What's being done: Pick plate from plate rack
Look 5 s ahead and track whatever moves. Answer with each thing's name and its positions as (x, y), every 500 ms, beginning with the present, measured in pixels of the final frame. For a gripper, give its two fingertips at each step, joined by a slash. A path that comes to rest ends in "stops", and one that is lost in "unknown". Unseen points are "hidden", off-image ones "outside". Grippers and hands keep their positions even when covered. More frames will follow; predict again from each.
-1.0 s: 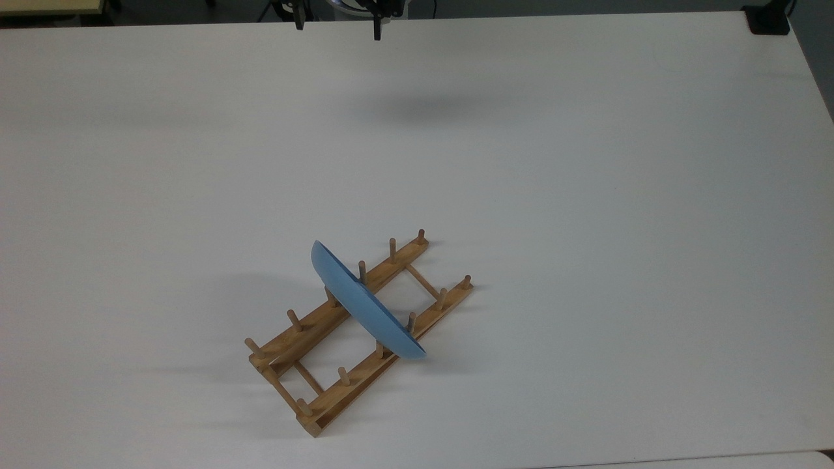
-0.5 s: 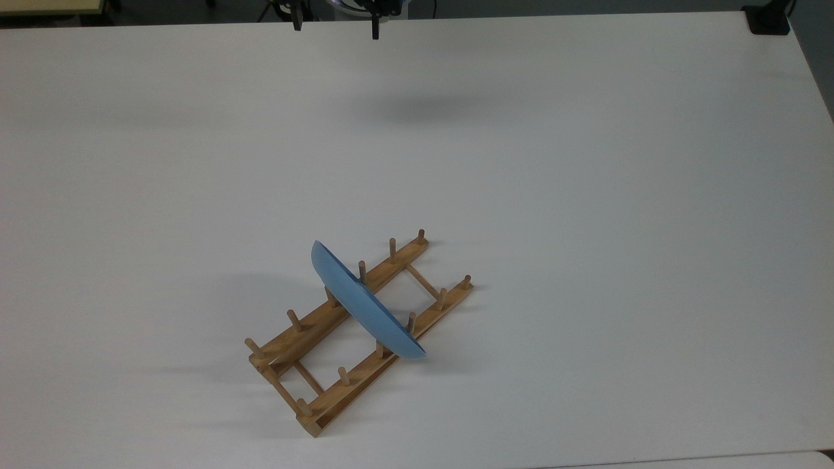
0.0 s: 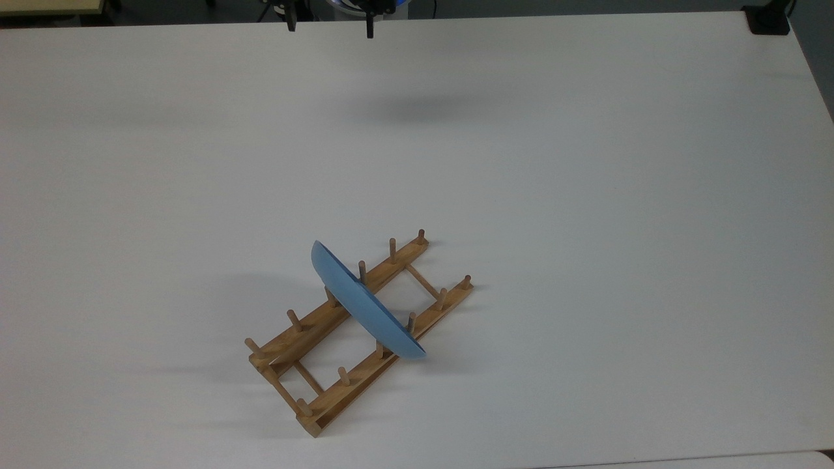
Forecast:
blue plate: (367, 301) (367, 301) (367, 301) (367, 301) (367, 301) (365, 302) (361, 281) (402, 244) (419, 166) (412, 114) (407, 116)
gripper: (297, 27)/(368, 33) (278, 107)/(354, 109) (286, 205)/(344, 213) (310, 247)/(342, 254) (314, 258)/(329, 261) (307, 256)/(315, 258) (290, 227)/(296, 229) (320, 207)/(325, 208) (355, 163)/(360, 162) (365, 143)/(368, 140) (366, 155)/(373, 146)

